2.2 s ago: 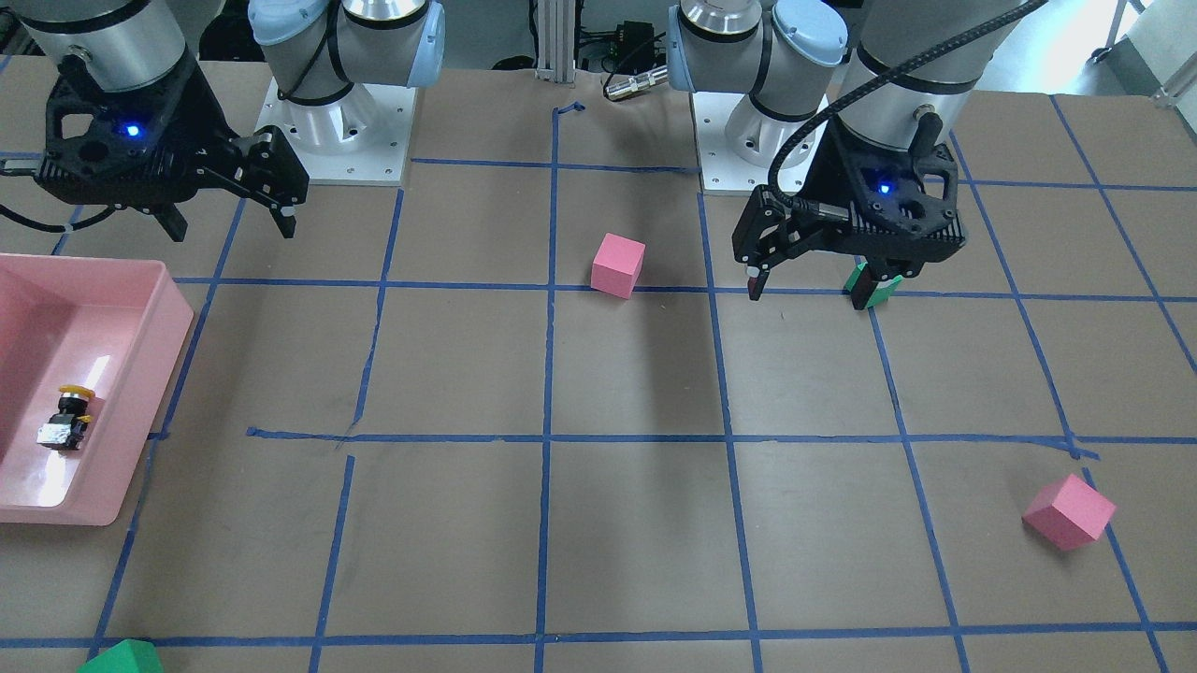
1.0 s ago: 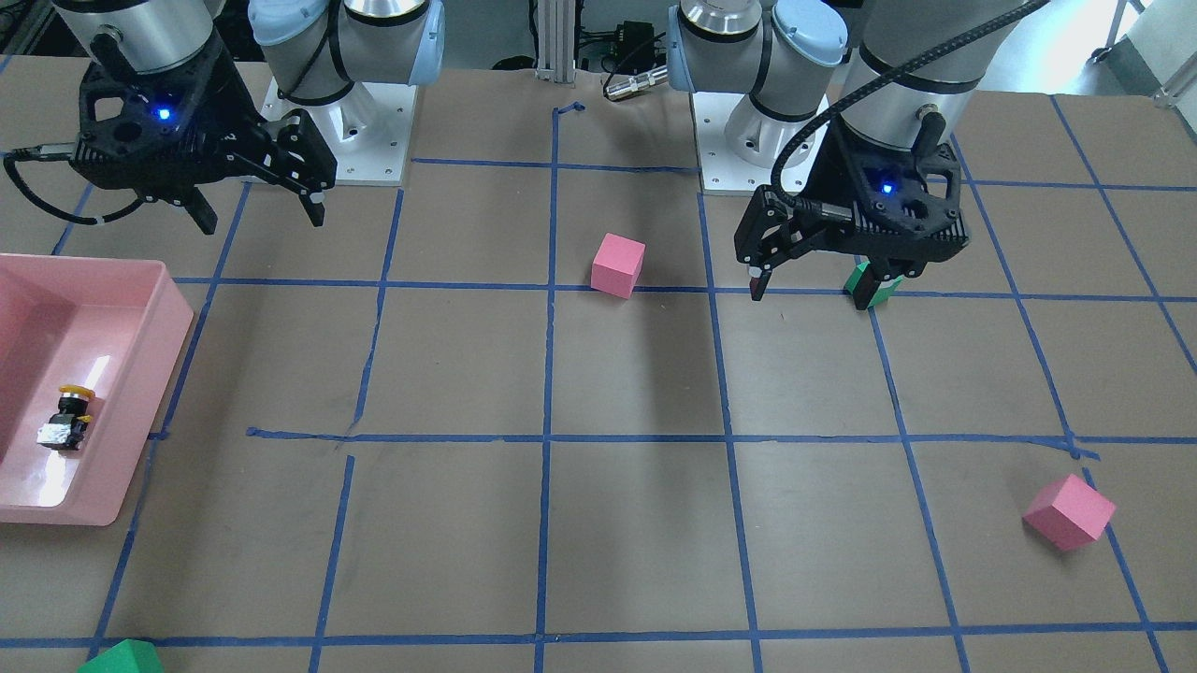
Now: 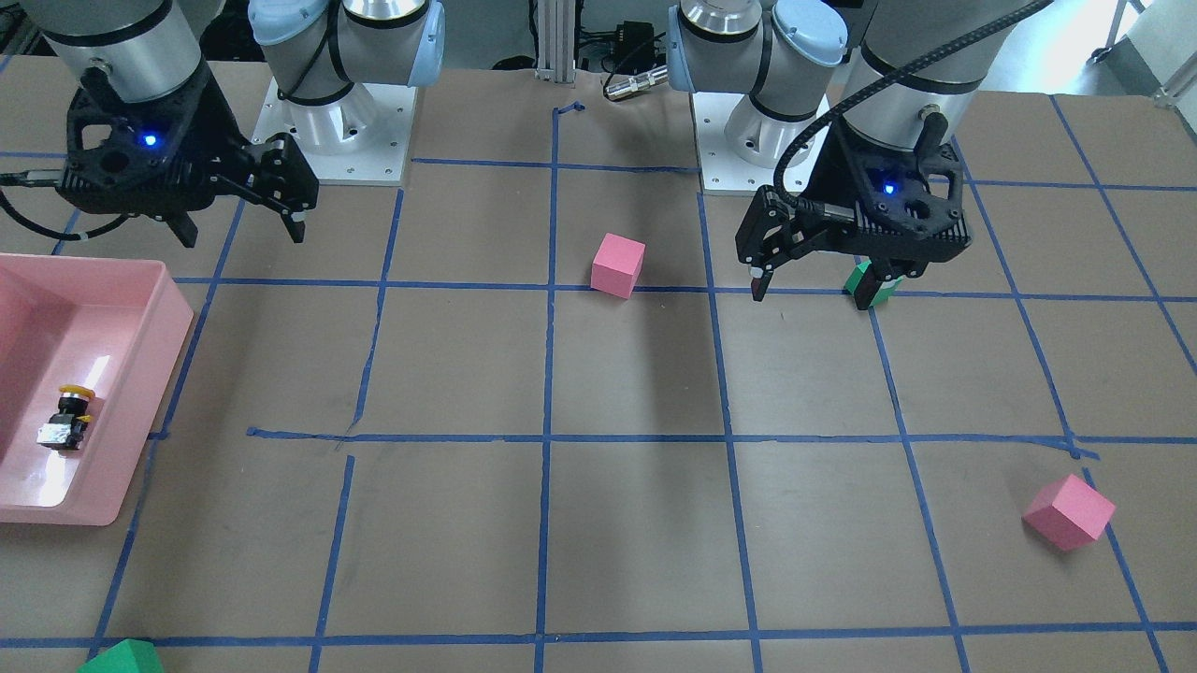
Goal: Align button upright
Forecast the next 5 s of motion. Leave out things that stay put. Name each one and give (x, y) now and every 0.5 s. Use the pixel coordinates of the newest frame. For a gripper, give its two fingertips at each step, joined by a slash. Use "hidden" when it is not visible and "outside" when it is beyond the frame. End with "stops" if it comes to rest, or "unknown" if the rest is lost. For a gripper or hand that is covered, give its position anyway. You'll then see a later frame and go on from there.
yellow-capped black push button: (67, 419) (67, 419) (67, 419) (67, 419) (67, 419) (67, 419) (67, 419) (60, 422) (51, 424) (17, 419) (93, 442)
robot's right gripper: (297, 238)/(198, 242) (168, 292)/(72, 284) (33, 346)/outside (49, 382)/outside (91, 403)/(21, 385) (90, 401)/(22, 382) (89, 398)/(25, 378) (87, 399)/(54, 388) (44, 400)/(41, 398) outside outside

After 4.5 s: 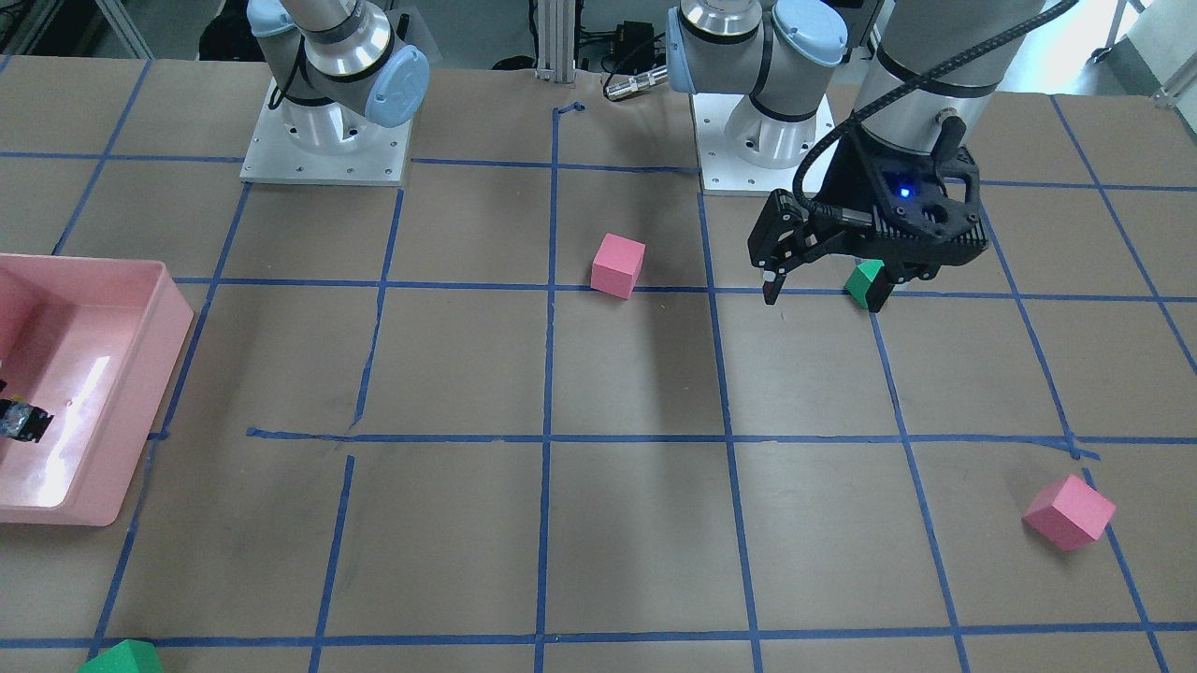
yellow-capped black push button: (15, 419) (99, 444) (183, 470) (311, 490) (449, 510) (522, 517) (550, 515) (566, 507) (566, 491) (565, 474) (565, 473)
robot's left gripper: (865, 306)/(771, 299) (866, 306)/(772, 299) (866, 306)/(772, 299) (872, 307)/(778, 301) (873, 307)/(779, 301) (873, 307)/(780, 301) (873, 307)/(780, 301) (873, 307)/(779, 302) (863, 317)/(772, 311) (846, 341)/(759, 337) (819, 347)/(738, 348)
robot's right gripper: outside (5, 402)/(0, 401) (151, 438)/(147, 436) (351, 467)/(348, 464) (479, 482)/(477, 478) (539, 483)/(537, 479) (573, 484)/(572, 480) (585, 473)/(584, 469) (582, 448)/(581, 445) (584, 456)/(575, 421) (575, 463)/(544, 410)

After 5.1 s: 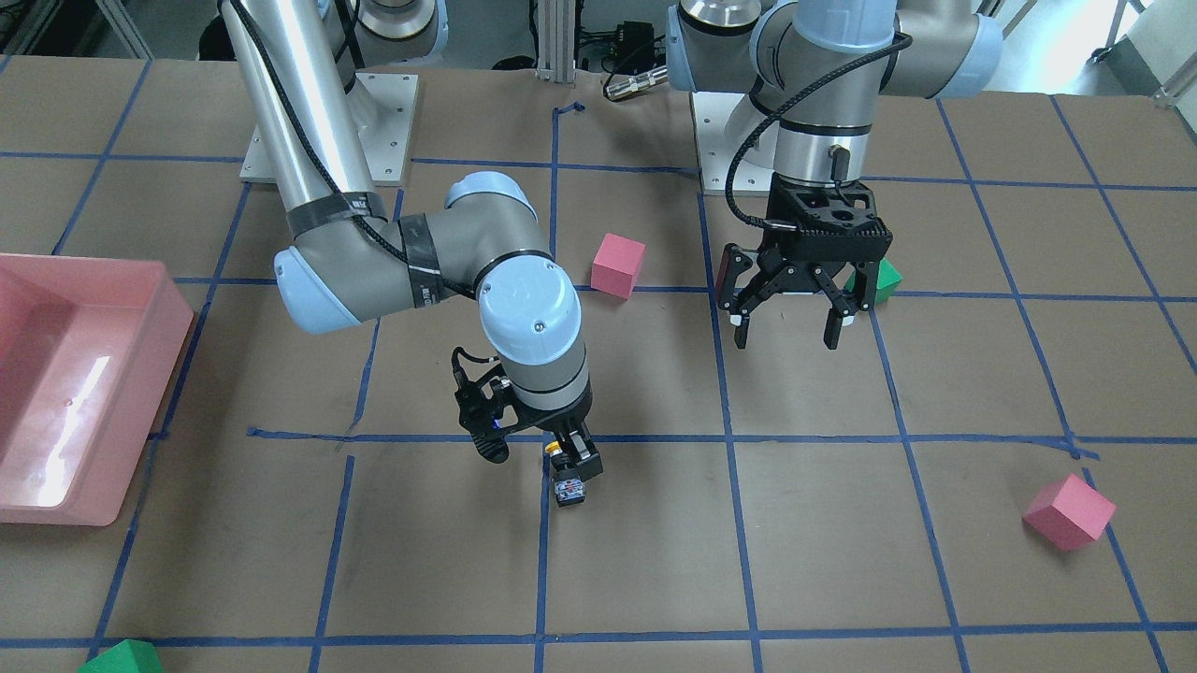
robot's left gripper: (811, 347)/(732, 348) (763, 335)/(692, 336) (686, 328)/(616, 321) (625, 331)/(561, 318) (607, 369)/(546, 357) (602, 418)/(543, 409) (589, 450)/(529, 446) (585, 457)/(533, 454) (570, 460)/(541, 458) (570, 464)/(539, 459) (580, 442)/(548, 436)
robot's right gripper: (565, 462)/(527, 411) (481, 429)/(408, 405) (412, 371)/(325, 371) (402, 299)/(310, 307) (399, 278)/(304, 295) (364, 282)/(268, 297) (340, 263)/(241, 272) (335, 251)/(237, 252) stops

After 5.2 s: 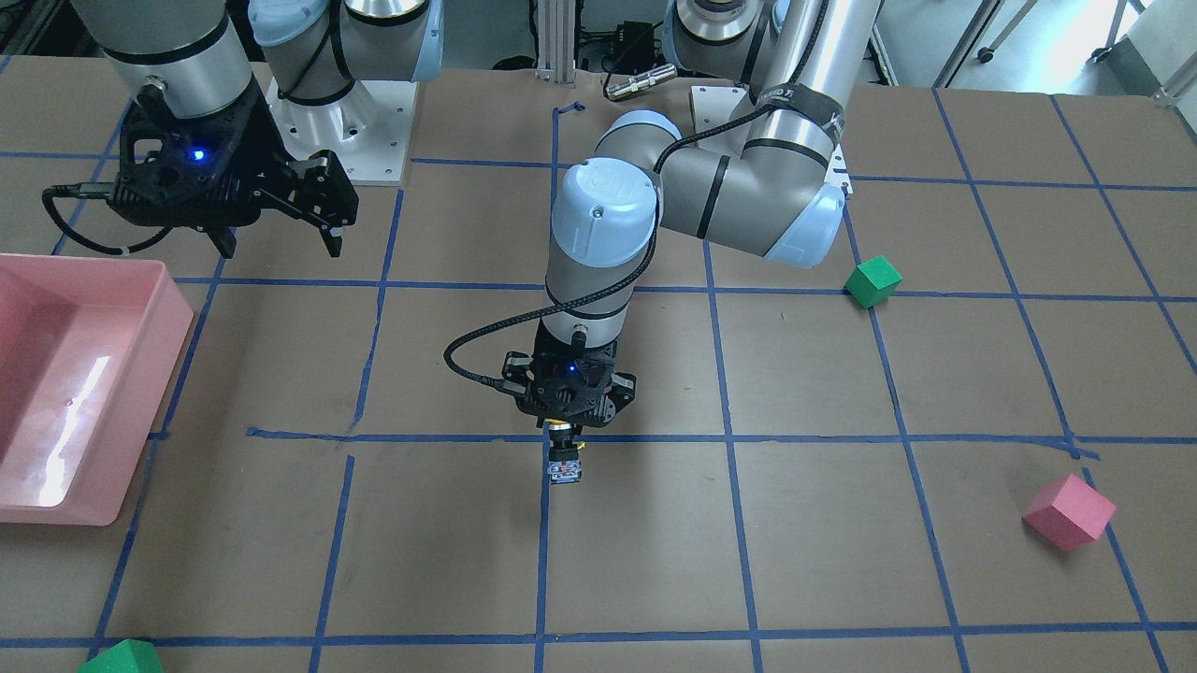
yellow-capped black push button: (563, 452) (551, 442) (545, 436) (540, 429) stops
robot's left gripper: (575, 430)/(543, 424) (559, 418)/(528, 415) (549, 418)/(520, 421) (537, 407)/(509, 413) (540, 400)/(512, 407) (545, 396)/(513, 403) (589, 399)/(523, 407) (707, 373)/(634, 364) (775, 285)/(693, 270) (824, 250)/(733, 238) (838, 267)/(744, 258)
robot's right gripper: (334, 251)/(237, 251) (334, 251)/(237, 251) (330, 252)/(232, 251) (323, 253)/(225, 250) (323, 253)/(224, 250) (323, 253)/(225, 250) (323, 253)/(226, 250) (321, 254)/(224, 250) (326, 248)/(229, 246) (354, 229)/(260, 232) (356, 229)/(264, 232)

